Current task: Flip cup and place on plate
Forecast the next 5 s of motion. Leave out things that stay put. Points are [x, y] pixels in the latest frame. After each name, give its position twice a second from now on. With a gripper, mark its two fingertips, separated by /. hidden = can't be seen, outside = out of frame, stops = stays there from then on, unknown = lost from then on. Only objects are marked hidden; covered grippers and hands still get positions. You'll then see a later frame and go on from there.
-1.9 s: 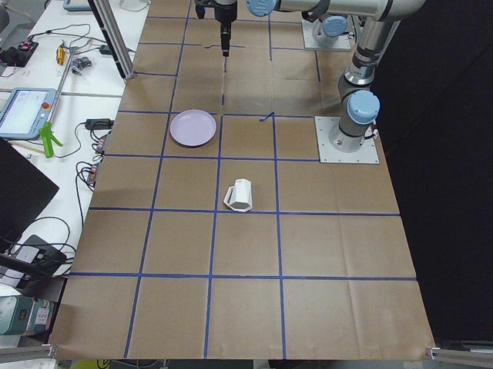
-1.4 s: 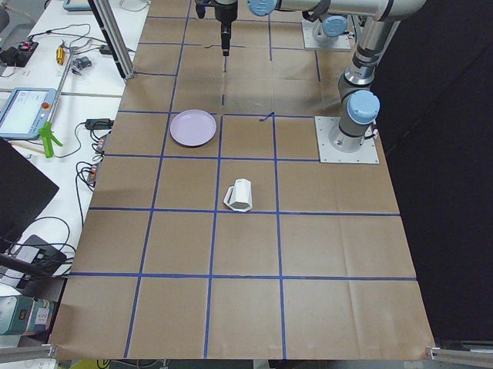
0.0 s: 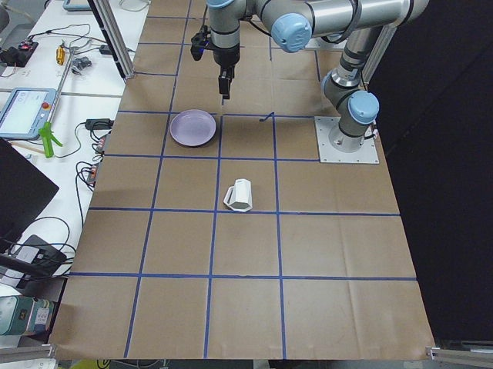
white faceted cup: [240, 195] [240, 195] [240, 195] [240, 195] [240, 195] [239, 195] [239, 193] [236, 185] hidden [208, 132] [193, 113]
robot's left gripper: [230, 113]/[234, 92] [234, 156]/[235, 132] [233, 195]/[233, 170] [233, 210]/[233, 187] [238, 209]/[239, 189] [241, 202]/[241, 183] [240, 192]/[240, 187] [237, 179]/[237, 177] [225, 154]/[225, 151] [211, 124]/[211, 122] [198, 106]/[198, 104]

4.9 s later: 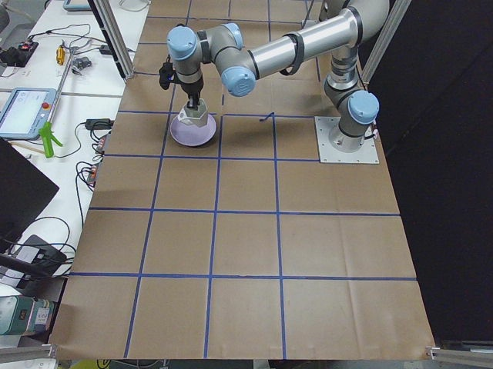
robot's left gripper: [199, 109]/[200, 107] [191, 99]/[192, 97] [187, 102]/[187, 100] [191, 107]/[192, 105] [196, 113]/[196, 112] [195, 113]/[195, 111] [195, 114]/[196, 113] [194, 116]/[197, 109] [195, 106]/[200, 91] [210, 83]/[212, 67] [221, 65]/[223, 49]

